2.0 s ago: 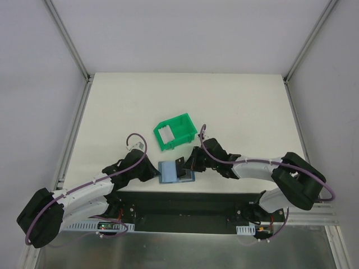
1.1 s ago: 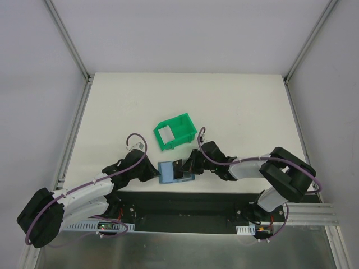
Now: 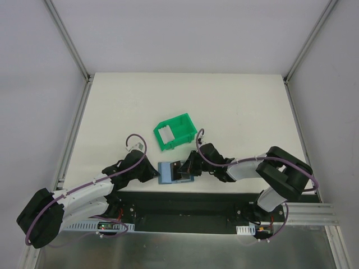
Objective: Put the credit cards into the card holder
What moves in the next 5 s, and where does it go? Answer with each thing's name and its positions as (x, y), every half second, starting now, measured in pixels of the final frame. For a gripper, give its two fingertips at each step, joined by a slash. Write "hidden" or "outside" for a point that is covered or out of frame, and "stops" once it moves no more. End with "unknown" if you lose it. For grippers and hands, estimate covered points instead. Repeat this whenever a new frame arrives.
robot's right gripper: (178, 171)/(178, 171) (175, 171)/(177, 171) (175, 170)/(180, 170) (170, 172)/(174, 172) (170, 170)/(178, 169) (166, 172)/(176, 168) (165, 172)/(176, 169) (166, 172)/(176, 169) (170, 171)/(178, 168) (174, 168)/(180, 166) (180, 170)/(186, 168)

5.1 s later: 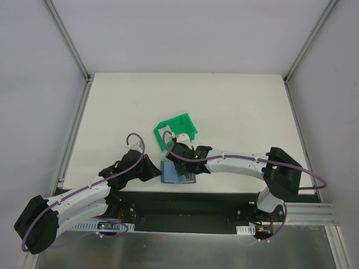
robot's right gripper: (180, 170)/(189, 167) (176, 170)/(187, 166) (165, 173)/(175, 169) (174, 168)/(184, 165) (177, 160)/(189, 158) (174, 140)/(187, 138) (164, 132)/(176, 130) (162, 135)/(174, 133) (163, 134)/(172, 133) (166, 132)/(170, 131) (173, 127)/(173, 127)

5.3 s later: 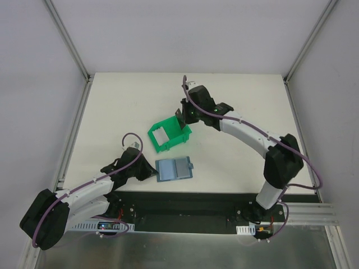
black credit card: (180, 119) (179, 137) (178, 154) (178, 167) (177, 168) (177, 168) (176, 168) (175, 169) (174, 169) (171, 170) (169, 170)
robot's right gripper: (181, 118)/(181, 118) (184, 148)/(184, 148) (181, 163)/(181, 163) (179, 166)/(179, 166) (180, 168)/(180, 168) (180, 168)/(180, 168) (179, 167)/(179, 167) (175, 168)/(175, 168) (176, 166)/(181, 167) (172, 168)/(175, 168) (171, 169)/(175, 169)

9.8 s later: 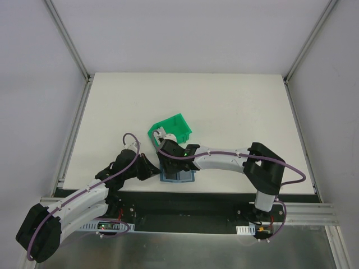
black credit card: (171, 171) (173, 171) (176, 170) hidden (185, 171) (185, 171) (182, 169) stops
robot's right gripper: (164, 172)/(173, 168) (168, 170)/(175, 168) (170, 169)/(177, 166) (177, 168)/(183, 166) (187, 169)/(193, 167) (176, 161)/(184, 158) (164, 140)/(175, 137) (158, 132)/(170, 130) (157, 136)/(168, 135) (159, 136)/(166, 135) (160, 133)/(164, 133)

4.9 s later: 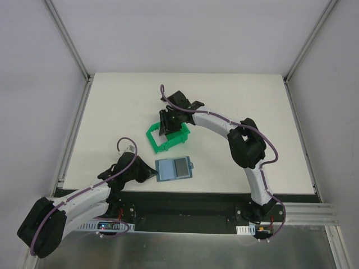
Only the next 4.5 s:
gold credit card: hidden (165, 133) (169, 132) (169, 132) (172, 129) hidden hidden hidden (177, 165) (179, 166)
robot's right gripper: (160, 134)/(164, 133) (163, 132)/(164, 132) (170, 132)/(170, 132) (169, 133)/(170, 133) (171, 131)/(171, 131) (170, 123)/(170, 123) (177, 137)/(177, 137) (183, 155)/(183, 155) (180, 163)/(180, 163) (180, 165)/(180, 165)

